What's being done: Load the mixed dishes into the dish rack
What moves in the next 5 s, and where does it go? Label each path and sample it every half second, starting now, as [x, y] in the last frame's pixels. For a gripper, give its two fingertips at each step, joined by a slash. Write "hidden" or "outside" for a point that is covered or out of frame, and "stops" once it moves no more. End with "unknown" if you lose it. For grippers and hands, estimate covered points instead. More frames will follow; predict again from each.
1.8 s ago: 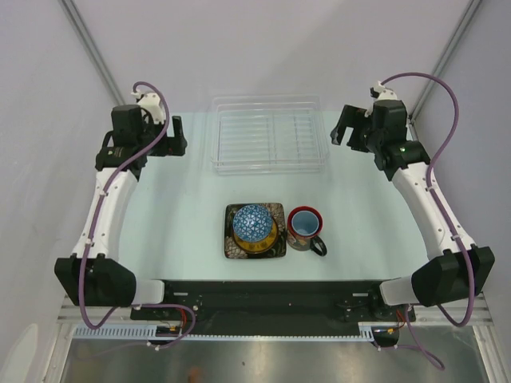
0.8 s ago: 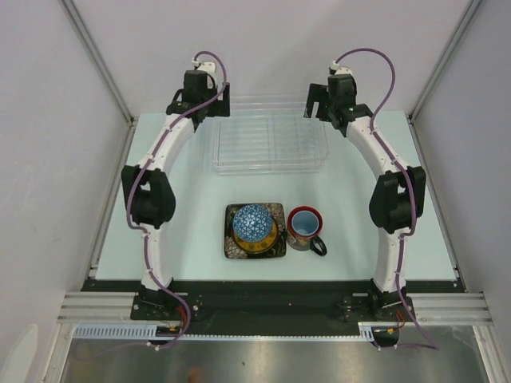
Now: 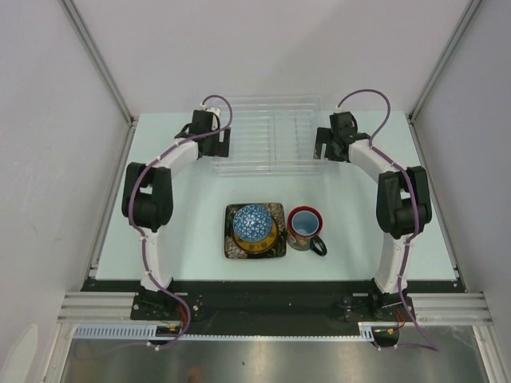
clear wire dish rack: [268, 136] [268, 140] [272, 155] [272, 159] stops
robot's left gripper: [202, 150]/[225, 152] [200, 157]/[223, 159] [203, 169]/[226, 173] [201, 175]/[224, 179] [195, 141]/[222, 146] [189, 168]/[212, 177] [188, 173]/[211, 182] [188, 174]/[211, 184] stops
robot's right gripper: [320, 156]/[343, 159] [320, 162]/[345, 165] [321, 181]/[346, 184] [318, 181]/[343, 184] [310, 157]/[339, 155] [247, 215]/[264, 207] [244, 228]/[263, 219] [254, 218]/[273, 209] [259, 219]/[269, 214] [262, 216]/[262, 215] [267, 205]/[268, 205]

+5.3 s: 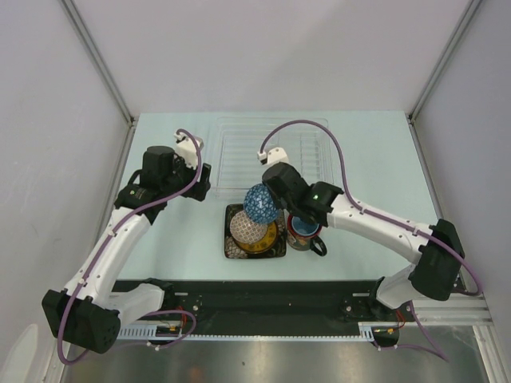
blue patterned bowl: [262, 203] [304, 142] hidden [316, 125] [315, 135] [315, 141] [314, 146] stops
robot's right gripper: [279, 191]/[279, 191] [324, 134]/[324, 134] [323, 130]/[323, 130] [320, 116]/[320, 116] [318, 127]/[318, 127] [314, 141]/[317, 138] [300, 149]/[315, 137] [272, 183]/[293, 178] [258, 220]/[275, 215] [256, 224]/[271, 220] [261, 224]/[261, 224]

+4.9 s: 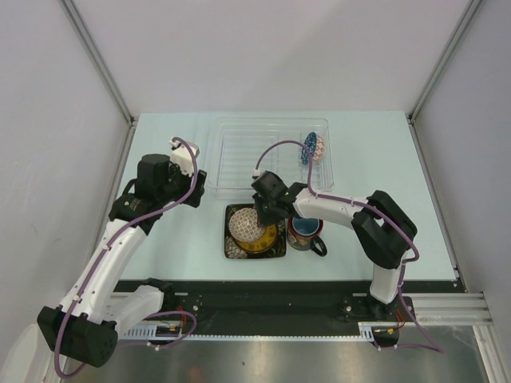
brown and white patterned bowl: [248, 225] [259, 203] [279, 139] [298, 132] [298, 147] [303, 158] [309, 164] [314, 171] stops
robot's left gripper: [180, 180]/[203, 190] [180, 180]/[203, 190] [180, 180]/[203, 190] [180, 181]/[203, 191] [180, 181]/[203, 191] [180, 180]/[203, 190] [179, 180]/[202, 190] [191, 198]/[210, 211] [211, 211]/[226, 227] [220, 213]/[234, 230] [219, 215]/[231, 233]
robot's right gripper: [261, 225]/[262, 224] [274, 207]/[275, 207] [313, 152]/[313, 152] [334, 152]/[335, 152] [328, 166]/[329, 166] [323, 175]/[333, 167] [296, 165]/[313, 156] [259, 224]/[273, 216] [253, 226]/[267, 220] [259, 223]/[273, 219] [265, 221]/[279, 217]

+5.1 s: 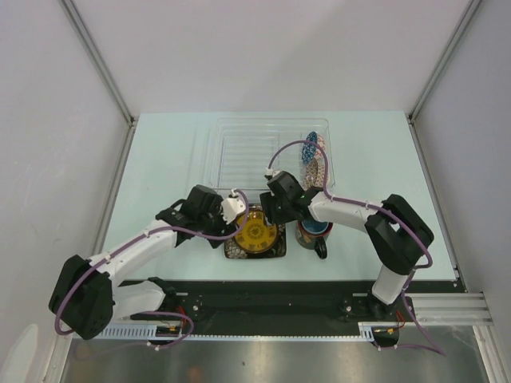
round yellow plate: [255, 231] [255, 232] [253, 234] [249, 237] [246, 238] [244, 237] [239, 234] [224, 229] [209, 226] [197, 224] [197, 224]
robot's left gripper: [217, 220]/[227, 238] [217, 220]/[227, 239] [219, 221]/[228, 240] [216, 224]/[225, 243] [213, 230]/[222, 249] [212, 232]/[220, 251] [209, 236]/[217, 256] [209, 237]/[217, 256] [213, 231]/[222, 250] [196, 194]/[211, 210] [165, 219]/[181, 232]
robot's right gripper: [266, 222]/[279, 219] [264, 225]/[275, 223] [261, 229]/[271, 227] [260, 231]/[270, 229] [256, 232]/[266, 230] [254, 232]/[263, 230] [247, 226]/[255, 226] [237, 226]/[244, 226] [235, 230]/[241, 230] [228, 236]/[236, 235] [202, 212]/[213, 210]

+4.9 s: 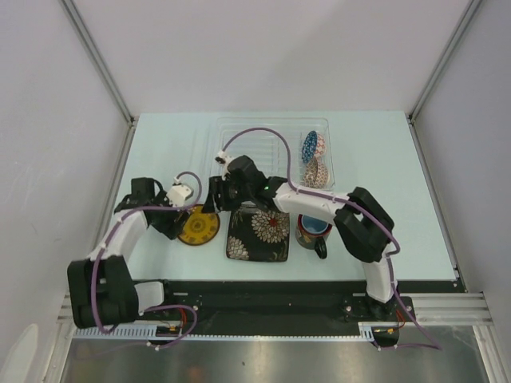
round yellow plate: [197, 224] [197, 224] [193, 225] [192, 225] [190, 224] [210, 205] [257, 132] hidden hidden hidden hidden
robot's left gripper: [166, 219]/[181, 232] [167, 215]/[181, 229] [167, 216]/[180, 231] [170, 217]/[179, 227] [170, 217]/[179, 227] [129, 154]/[155, 166] [148, 171]/[168, 178] [156, 172]/[175, 178] stops
robot's right gripper: [203, 212]/[214, 210] [209, 217]/[223, 213] [208, 221]/[223, 217] [199, 225]/[209, 223] [199, 221]/[200, 221] [212, 204]/[213, 203] [275, 139]/[276, 138] [292, 138]/[293, 137] [287, 161]/[287, 160] [290, 166]/[290, 164] [287, 173]/[287, 170]

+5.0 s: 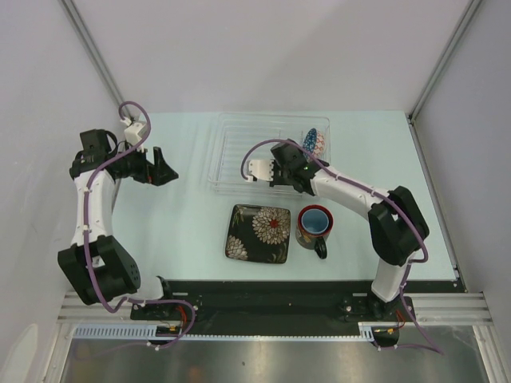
black floral square plate: [258, 234] [258, 234] [258, 234] [258, 234] [258, 234] [258, 234] [257, 234] [239, 237] [234, 240] [232, 241] [226, 243]
red mug with black handle: [315, 229] [315, 229] [315, 229] [315, 229] [318, 226] [322, 223] stops
robot's left gripper: [159, 169]/[178, 175] [157, 169]/[176, 176] [163, 172]/[183, 184] [196, 196]/[211, 216] [198, 200]/[212, 222] [194, 204]/[208, 226] [195, 212]/[205, 237] [198, 220]/[205, 245] [198, 231]/[202, 256] [196, 233]/[201, 259] [195, 238]/[200, 264]
robot's right gripper: [287, 172]/[287, 170] [284, 181]/[290, 155] [253, 195]/[275, 176] [256, 250]/[280, 241] [265, 237]/[291, 233] [269, 234]/[294, 231] [265, 239]/[289, 236] [244, 241]/[268, 236] [235, 235]/[257, 230] [234, 234]/[254, 230] [227, 233]/[244, 231]

